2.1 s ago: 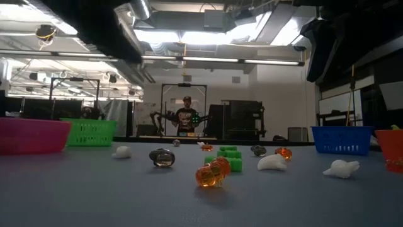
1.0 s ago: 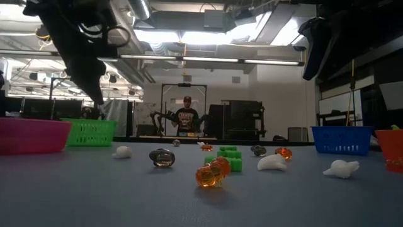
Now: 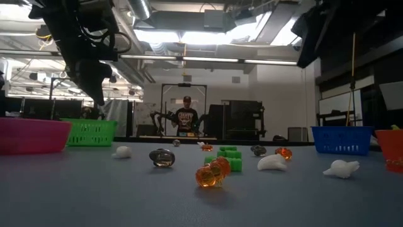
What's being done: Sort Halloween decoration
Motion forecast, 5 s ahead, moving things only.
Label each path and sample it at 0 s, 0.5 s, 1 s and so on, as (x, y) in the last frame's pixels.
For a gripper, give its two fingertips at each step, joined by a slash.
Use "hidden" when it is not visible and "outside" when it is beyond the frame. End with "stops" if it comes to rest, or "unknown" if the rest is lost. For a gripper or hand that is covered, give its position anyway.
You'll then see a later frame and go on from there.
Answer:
white ghost figurine: (341, 168) (341, 168) (341, 168) (341, 168) (341, 169) (339, 168) (333, 160) (318, 122) (306, 69) hidden hidden
robot's right gripper: (320, 46)/(303, 60) (335, 60)/(304, 79) (354, 151)/(315, 146) (352, 179)/(316, 166) (352, 180)/(320, 168) (342, 177)/(329, 173) (341, 176)/(329, 172) (322, 121)/(311, 120) (313, 67)/(305, 66) (320, 71)/(318, 70) (322, 106)/(323, 105)

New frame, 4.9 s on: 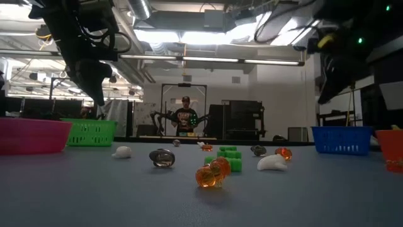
robot's right gripper: (322, 102)/(323, 101) (322, 109)/(323, 108) (321, 109)/(324, 107) (316, 108)/(320, 105) (271, 53)/(272, 70) (279, 81)/(276, 91) (281, 143)/(276, 140) (280, 151)/(276, 146) (283, 158)/(279, 151) stops

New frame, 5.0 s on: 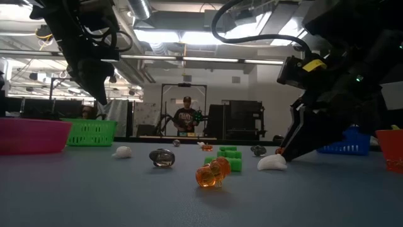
translucent orange pumpkin ornament: (283, 153) (283, 153) (284, 147) (284, 142) (307, 113) (366, 96) hidden hidden hidden hidden hidden
robot's left gripper: (101, 102)/(105, 104) (101, 102)/(105, 104) (101, 102)/(105, 104) (101, 102)/(105, 104) (101, 102)/(105, 104) (101, 102)/(106, 104) (102, 101)/(107, 104) (103, 101)/(107, 104) (103, 101)/(107, 104) (116, 100)/(118, 99) (147, 72)/(148, 66)
robot's right gripper: (282, 157)/(280, 153) (281, 156)/(280, 153) (281, 155)/(279, 152) (281, 145)/(278, 143) (310, 111)/(304, 110) (379, 91)/(371, 90) outside outside outside stops

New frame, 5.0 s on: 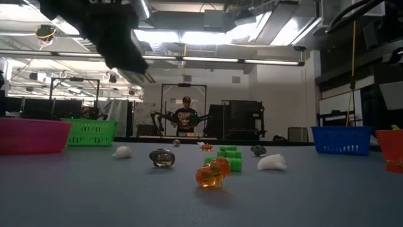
robot's left gripper: (147, 72)/(148, 66) (167, 49)/(170, 44) (188, 89)/(192, 87) (180, 134)/(182, 134) (177, 147)/(180, 147) (176, 149)/(178, 149) (176, 149)/(177, 150) (176, 150)/(177, 150) (176, 150)/(177, 150) (173, 142)/(174, 142) (160, 121)/(161, 121)

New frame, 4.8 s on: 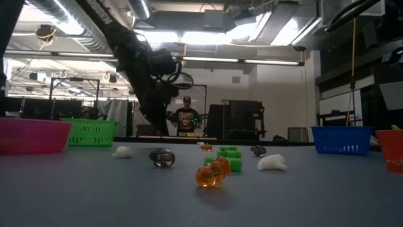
robot's left gripper: (166, 134)/(167, 134) (145, 101)/(145, 101) (105, 99)/(105, 98) (96, 106)/(96, 106) (96, 106)/(96, 106) (96, 106)/(96, 106) (107, 105)/(108, 105) (117, 103)/(120, 102) (132, 98)/(133, 96) (138, 94)/(138, 91) (138, 93)/(138, 90)
robot's right gripper: outside outside outside outside outside outside outside outside outside outside/(377, 59) (388, 68)/(351, 78)

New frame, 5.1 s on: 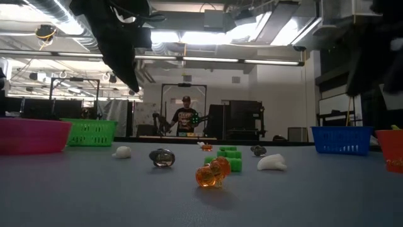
translucent orange pumpkin ornament: (396, 166) (396, 166) (396, 166) (396, 166) (396, 166) (388, 159) (381, 123) (389, 101) hidden hidden hidden
robot's right gripper: (389, 90)/(353, 93) outside/(372, 148) outside/(377, 153) outside/(383, 168) outside/(396, 171) outside/(390, 164) (400, 123)/(379, 124) outside/(388, 98) outside outside outside

